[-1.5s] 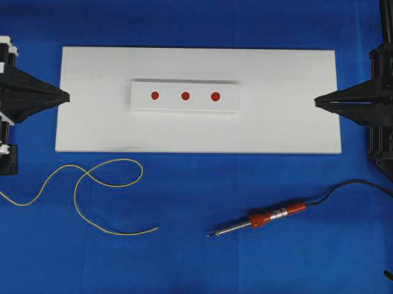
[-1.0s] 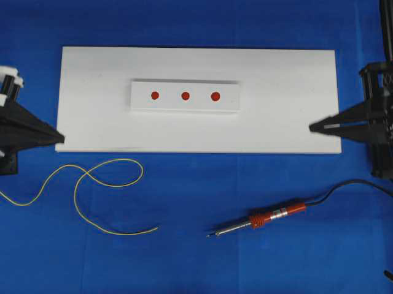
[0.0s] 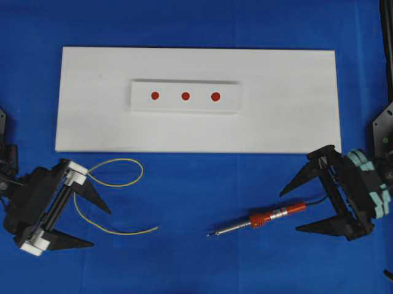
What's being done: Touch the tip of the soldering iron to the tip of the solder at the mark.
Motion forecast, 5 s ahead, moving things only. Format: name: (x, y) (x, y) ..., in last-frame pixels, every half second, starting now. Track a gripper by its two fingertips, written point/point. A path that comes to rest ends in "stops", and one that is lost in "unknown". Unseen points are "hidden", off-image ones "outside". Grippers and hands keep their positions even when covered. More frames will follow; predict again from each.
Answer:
red-handled soldering iron: (260, 220) (259, 221) (258, 221) (257, 221) (260, 206) (264, 159) (255, 110) (245, 95) (244, 95) (244, 95) (239, 96)
yellow solder wire: (85, 191) (85, 191) (86, 191) (86, 190) (84, 185) (82, 170) (82, 152) (82, 141) (83, 140) (84, 136) (85, 136)
robot's left gripper: (107, 213)/(84, 251) (121, 219)/(104, 252) (117, 235)/(116, 238) (122, 237)/(120, 240) (118, 232)/(116, 235) (114, 175)/(114, 179) (116, 113)/(116, 116) (116, 96)/(116, 99) (125, 102)/(125, 105) (130, 107)/(131, 110) (132, 107)/(132, 110)
robot's right gripper: (304, 236)/(284, 194) (290, 236)/(276, 199) (281, 220)/(279, 214) (277, 219)/(275, 214) (281, 214)/(279, 208) (291, 165)/(290, 159) (277, 113)/(278, 108) (264, 103)/(265, 98) (264, 103)/(265, 98) (264, 104)/(265, 98) (259, 104)/(260, 98)

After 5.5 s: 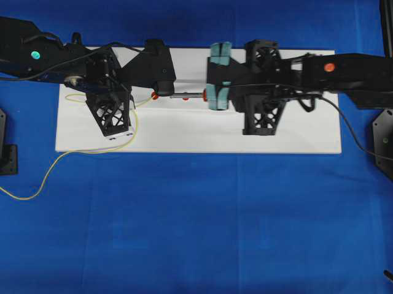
red-handled soldering iron: (211, 95) (207, 95) (202, 95) stops
yellow solder wire: (85, 136) (85, 136) (85, 136) (85, 135) (85, 135) (85, 135) (85, 135) (85, 135) (85, 135) (80, 136) (71, 139)
robot's left gripper: (131, 108)/(132, 111) (131, 108)/(131, 111) (129, 108)/(129, 111) (133, 107)/(133, 110) (132, 107)/(133, 110) (132, 107)/(133, 110) (132, 107)/(133, 110) (132, 108)/(132, 111) (132, 107)/(132, 110) (119, 105)/(119, 108) (82, 105)/(83, 108)
robot's right gripper: (231, 103)/(232, 97) (221, 104)/(222, 98) stops

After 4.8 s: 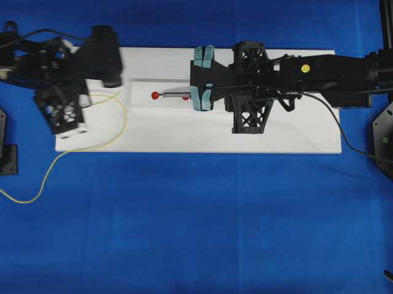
red-handled soldering iron: (201, 95) (201, 95) (210, 93) (219, 90) (230, 89) (237, 89) (238, 90) (236, 92) (235, 94) stops
yellow solder wire: (72, 139) (69, 138) (74, 138) (79, 137) (85, 137) (90, 136) stops
robot's left gripper: (93, 104)/(94, 107) (83, 105)/(84, 108) (83, 105)/(84, 108) (104, 107)/(105, 110) (146, 108)/(147, 111) (163, 107)/(164, 110) (166, 107)/(166, 110) (164, 107)/(165, 110) stops
robot's right gripper: (223, 102)/(224, 97) (224, 102)/(224, 97) (240, 100)/(241, 94) (240, 98)/(241, 92) (251, 97)/(252, 92) (258, 98)/(259, 92) (258, 98)/(259, 93) (258, 100)/(258, 94) (255, 104)/(256, 99) stops

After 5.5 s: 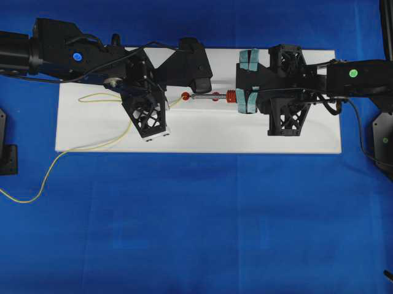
red-handled soldering iron: (235, 96) (235, 96) (235, 96) (235, 96) (235, 96) (240, 93) (252, 87) (258, 86) (260, 83) (263, 87) (266, 92)
yellow solder wire: (91, 136) (91, 136) (91, 136) (88, 136) (84, 136) (83, 137) (83, 137) (87, 137) (99, 135) (102, 134) (102, 135)
robot's left gripper: (164, 109)/(164, 112) (164, 109)/(164, 112) (164, 109)/(165, 112) (164, 109)/(165, 112) (142, 105)/(143, 108) (139, 104)/(139, 107) (139, 104)/(139, 107) (148, 104)/(149, 107) (189, 110)/(190, 113) (197, 112)/(198, 115) (195, 112)/(196, 115)
robot's right gripper: (255, 104)/(256, 99) (255, 104)/(256, 99) (255, 104)/(256, 99) (255, 104)/(256, 99) (255, 104)/(256, 99) (254, 104)/(255, 99) (274, 96)/(275, 90) (279, 95)/(280, 90) (281, 92)/(283, 86) (284, 94)/(285, 88) (287, 98)/(289, 93)

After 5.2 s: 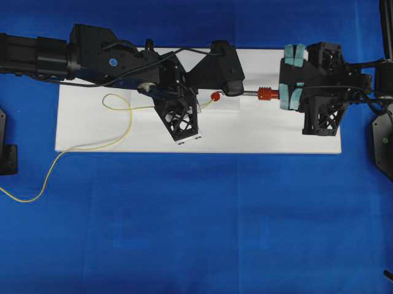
red-handled soldering iron: (267, 94) (267, 95) (266, 97) (266, 97) (266, 97) (266, 97) (266, 97) (266, 97) (266, 97) (281, 91) (294, 94)
yellow solder wire: (103, 135) (103, 134) (103, 134) (103, 134) (103, 134) (103, 134) (100, 134) (98, 135) (89, 137) (85, 138) (82, 142)
robot's left gripper: (195, 112)/(196, 115) (195, 110)/(196, 113) (195, 110)/(196, 112) (195, 110)/(196, 113) (195, 110)/(196, 112) (195, 109)/(196, 112) (195, 109)/(196, 112) (189, 107)/(190, 110) (153, 105)/(153, 108) (145, 105)/(146, 108) (133, 105)/(134, 109)
robot's right gripper: (287, 102)/(288, 97) (284, 106)/(285, 101) (285, 106)/(286, 101) (286, 106)/(287, 101) (286, 106)/(287, 101) (286, 106)/(287, 101) (286, 106)/(287, 101) (286, 106)/(287, 101) (286, 106)/(286, 101) (295, 97)/(296, 92) (315, 97)/(316, 91)

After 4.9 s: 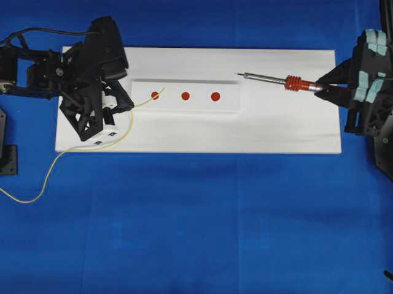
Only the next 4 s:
red-handled soldering iron: (296, 84) (287, 139) (269, 182) (250, 225) stops
yellow solder wire: (83, 138) (80, 155) (82, 171) (84, 186) stops
robot's left gripper: (135, 105)/(135, 108) (123, 155)/(124, 158) (118, 220)/(117, 224) (125, 233)/(125, 236) (127, 215)/(119, 256) (127, 166)/(115, 208) (81, 99)/(74, 145) (50, 101)/(45, 143) (49, 102)/(44, 144)
robot's right gripper: (316, 96)/(318, 90) (311, 145)/(311, 139) (292, 209)/(291, 204) (271, 228)/(270, 223) (273, 247)/(266, 208) (281, 188)/(276, 146) (321, 128)/(323, 84) (327, 134)/(328, 95) (322, 141)/(322, 103)

